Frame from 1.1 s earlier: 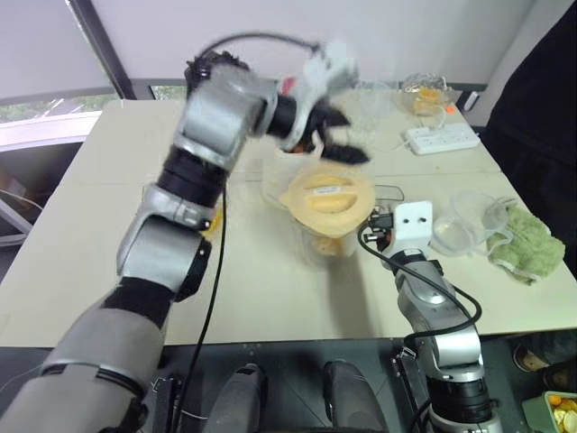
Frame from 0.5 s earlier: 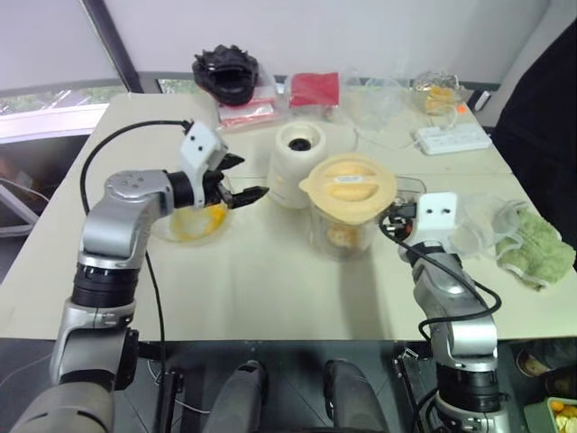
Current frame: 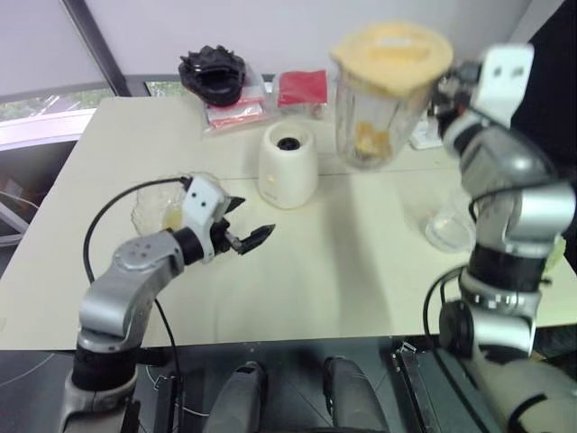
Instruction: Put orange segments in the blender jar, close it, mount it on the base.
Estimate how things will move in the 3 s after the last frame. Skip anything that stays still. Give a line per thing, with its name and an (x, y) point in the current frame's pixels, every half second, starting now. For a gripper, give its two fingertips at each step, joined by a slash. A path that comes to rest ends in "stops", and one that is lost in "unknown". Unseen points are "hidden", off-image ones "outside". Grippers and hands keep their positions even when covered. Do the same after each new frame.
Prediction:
clear blender jar with yellow lid: (386, 92) (340, 61) (295, 63) (295, 71) (292, 71) (283, 78) (287, 82)
left gripper: (245, 199)/(275, 225) (237, 205)/(270, 228) (228, 204)/(264, 226) (227, 201)/(264, 224) (227, 205)/(263, 227) (225, 206)/(261, 227) (229, 203)/(266, 224)
right gripper: (433, 91)/(445, 88) (386, 60)/(399, 57) (340, 61)/(352, 59) (342, 69)/(353, 66) (338, 71)/(349, 69) (327, 78)/(339, 76) (321, 114)/(352, 109)

